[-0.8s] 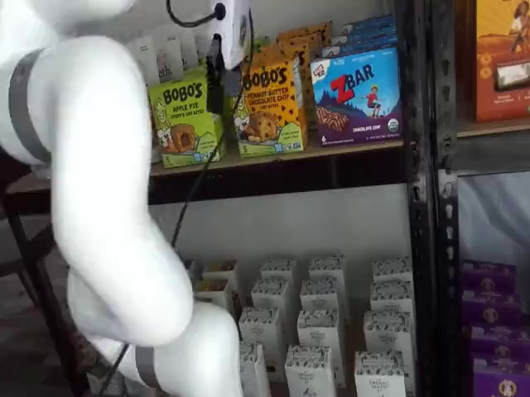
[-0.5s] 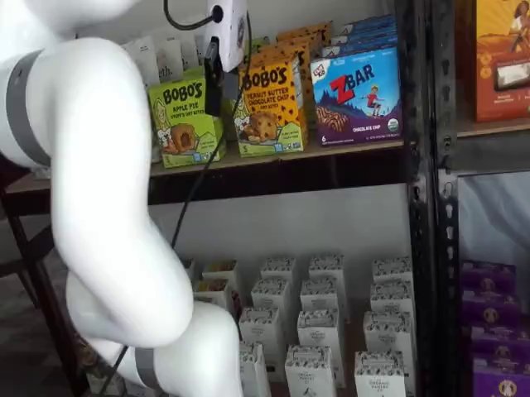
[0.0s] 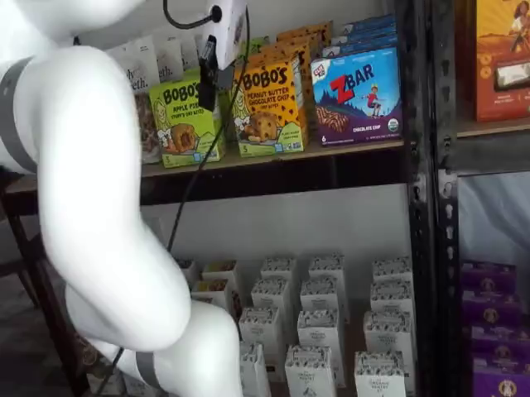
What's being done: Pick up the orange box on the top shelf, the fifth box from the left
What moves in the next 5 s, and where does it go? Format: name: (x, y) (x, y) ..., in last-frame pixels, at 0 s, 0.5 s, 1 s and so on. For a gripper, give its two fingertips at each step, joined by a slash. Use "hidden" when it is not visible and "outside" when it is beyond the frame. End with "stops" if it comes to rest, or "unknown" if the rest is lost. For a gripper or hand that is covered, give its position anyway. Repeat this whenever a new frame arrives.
gripper: (209, 106)/(225, 86) (219, 93)/(236, 70) (234, 79)/(249, 61) (225, 66)/(241, 46) (221, 63)/(238, 38) (226, 74)/(242, 46) (235, 79)/(249, 51) (247, 85)/(259, 57) (254, 88)/(265, 63) (256, 93)/(267, 71) (255, 94)/(266, 75)

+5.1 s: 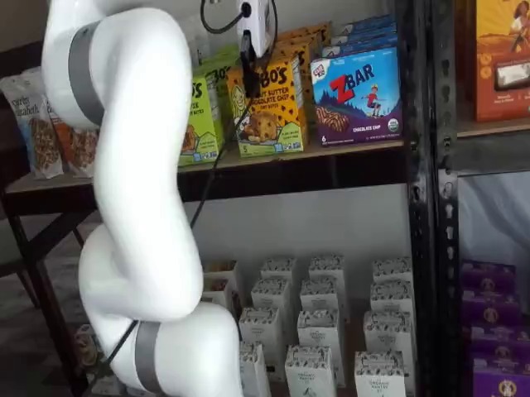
orange Bobo's peanut butter chocolate chip box: (267, 108) (267, 108) (267, 108) (267, 107) (267, 107) (266, 107) (264, 108) (259, 104) (253, 101) (244, 101) (235, 107)
gripper: (255, 95)/(265, 76) (252, 98)/(263, 80) (254, 98)/(265, 81) (256, 97)/(265, 85) (256, 97)/(264, 84) (256, 96)/(262, 87) (256, 95)/(261, 88) (251, 93)/(255, 86) (244, 88)/(249, 81) (234, 87)/(240, 81) (224, 92)/(231, 85)

